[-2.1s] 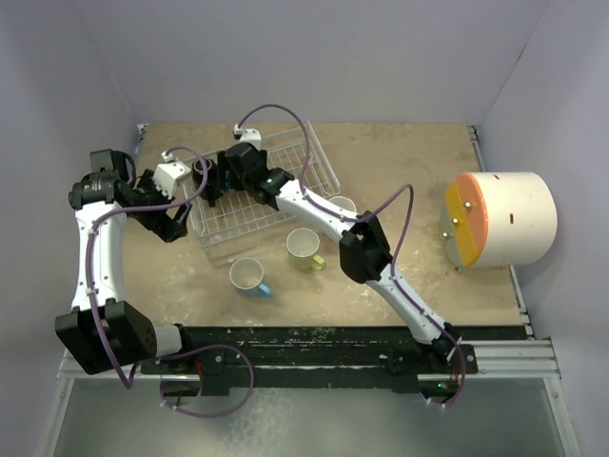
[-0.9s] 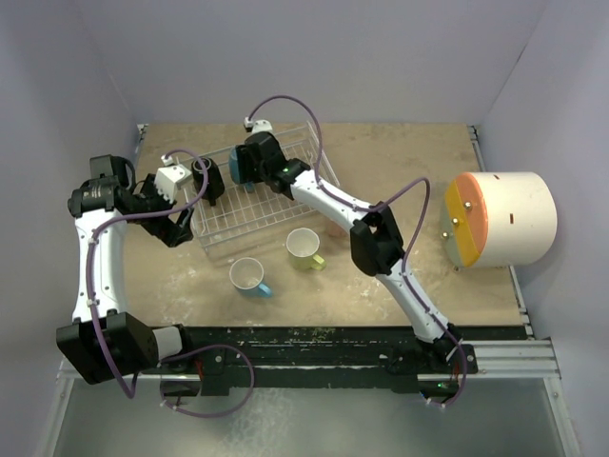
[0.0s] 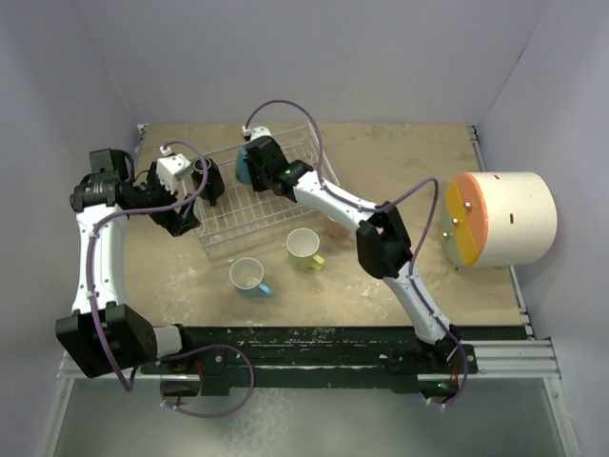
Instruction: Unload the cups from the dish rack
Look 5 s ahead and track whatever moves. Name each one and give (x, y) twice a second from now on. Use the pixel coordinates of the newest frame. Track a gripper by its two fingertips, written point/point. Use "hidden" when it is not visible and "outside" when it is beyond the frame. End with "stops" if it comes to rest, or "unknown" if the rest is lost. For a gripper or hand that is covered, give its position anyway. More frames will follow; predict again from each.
blue mug with yellow flower: (248, 166) (268, 151) (274, 193) (258, 191) (251, 195) (268, 217) (319, 262) (329, 279) (340, 290) stops
robot's left gripper: (179, 200)/(200, 222) (222, 163)/(235, 202) (226, 168)/(235, 205) (233, 171)/(238, 203) (235, 178)/(236, 179) (261, 197)/(260, 199) (336, 244)/(335, 246) (340, 271)/(339, 272) (350, 282)/(349, 283) (365, 266)/(341, 288) (339, 208)/(319, 242)
robot's right gripper: (256, 180)/(259, 179) (273, 173)/(277, 172) (277, 217)/(279, 218) (256, 216)/(258, 217) (244, 217)/(245, 218) (319, 179)/(330, 187) (366, 169)/(391, 180) (383, 168)/(410, 181) (387, 169)/(415, 182) (387, 171)/(415, 184) (370, 165)/(402, 177)

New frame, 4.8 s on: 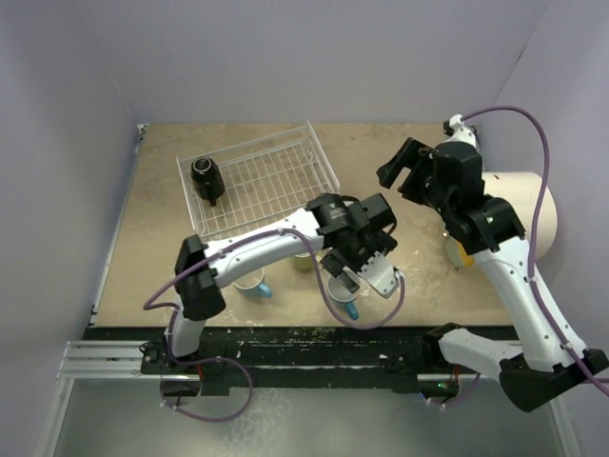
black mug: (207, 179) (207, 179) (207, 179) (207, 179) (219, 175) (226, 174) (229, 173) (239, 170) (259, 149) (270, 140) (285, 151)
robot's left gripper: (365, 241)/(340, 269) (228, 159)/(235, 198) (199, 174)/(222, 189) (199, 179)/(220, 187) (212, 187)/(220, 190) (212, 191)/(221, 194) (217, 185)/(226, 188) (226, 190)/(229, 191) (250, 159)/(252, 160) (259, 156)/(258, 155) (277, 174)/(276, 174)
robot's right gripper: (381, 170)/(411, 182) (342, 158)/(375, 167) (299, 178)/(332, 181) (318, 179)/(353, 183) (323, 180)/(357, 184) (323, 182)/(357, 185) (322, 183)/(355, 186) (322, 185)/(356, 184) (324, 183)/(357, 164) (315, 190)/(341, 160) (317, 160)/(343, 132)

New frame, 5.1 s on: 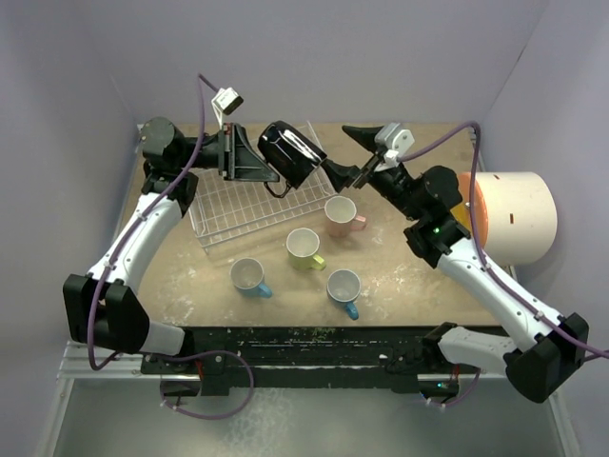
black mug: (290, 155) (292, 155) (324, 165) (366, 186) (386, 227) (380, 237) stops
robot's left gripper: (279, 175)/(278, 175) (281, 176)/(280, 175) (283, 181)/(279, 175) (215, 143)/(241, 160) (187, 160)/(220, 176) (194, 199)/(225, 209) (195, 202)/(226, 213) (195, 197)/(226, 208) (185, 209)/(218, 217) (185, 224)/(218, 231) (182, 240)/(215, 246)
robot's right gripper: (316, 155)/(341, 127) (311, 151)/(325, 131) (319, 153)/(320, 152) (386, 181)/(387, 181) (406, 230)/(407, 229) (397, 240)/(398, 240) (390, 238)/(402, 239) (394, 201)/(430, 209) (396, 196)/(433, 204) (391, 197)/(426, 205) (390, 201)/(424, 209)

